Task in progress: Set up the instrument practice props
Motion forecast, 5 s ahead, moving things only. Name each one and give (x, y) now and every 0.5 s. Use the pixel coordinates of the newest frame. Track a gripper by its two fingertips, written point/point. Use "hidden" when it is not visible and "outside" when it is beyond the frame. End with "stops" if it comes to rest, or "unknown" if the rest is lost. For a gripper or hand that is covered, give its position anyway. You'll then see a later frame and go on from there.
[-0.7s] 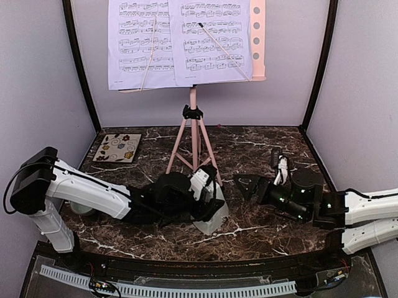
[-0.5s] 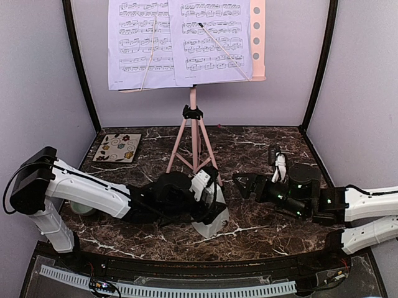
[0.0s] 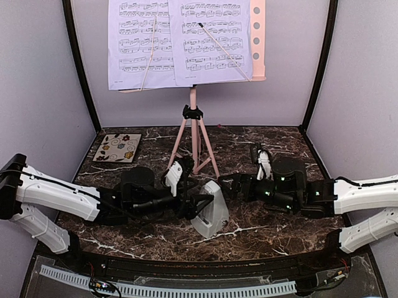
clear plastic metronome cover: (204, 207) (204, 207) (204, 207) (203, 206) (202, 206) (200, 207) (181, 202) (148, 195) (136, 197) stops
robot's left gripper: (199, 182)/(213, 198) (200, 185)/(211, 200) (204, 186)/(215, 200) (204, 185)/(212, 195) (203, 186)/(210, 196) (200, 189)/(207, 200) (181, 180)/(188, 189) (137, 170)/(146, 172) (138, 179)/(147, 180) (135, 178)/(153, 181) (144, 179)/(160, 185)
robot's right gripper: (219, 179)/(240, 178) (210, 181)/(229, 181) (213, 183)/(229, 186) (212, 182)/(227, 185) (211, 184)/(225, 187) (214, 184)/(226, 187) (211, 182)/(225, 185) (211, 183)/(226, 184) (212, 183)/(228, 184) (215, 186)/(234, 183) (224, 195)/(241, 191)

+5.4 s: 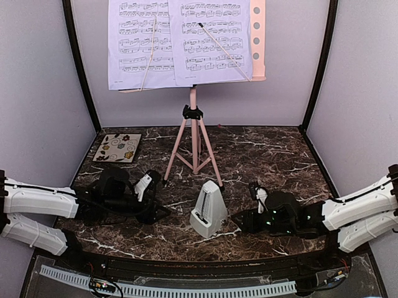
white metronome: (209, 210) (207, 207) (201, 203) (198, 200) (199, 200) stops
robot's left gripper: (161, 203)/(170, 212) (175, 208)/(181, 216) (181, 212)/(186, 218) (185, 211)/(191, 216) (185, 210)/(191, 215) (185, 210)/(192, 215) (187, 209)/(194, 214) (187, 207)/(195, 213) (178, 199)/(188, 206) (143, 177)/(157, 179) (118, 164)/(135, 162)
robot's right gripper: (232, 217)/(242, 215) (224, 208)/(234, 207) (211, 194)/(221, 192) (214, 183)/(231, 179) (198, 190)/(217, 182) (198, 190)/(213, 186) (197, 191)/(215, 184) (198, 191)/(219, 184) (215, 189)/(236, 184) (233, 182)/(255, 179) (259, 155)/(280, 157)

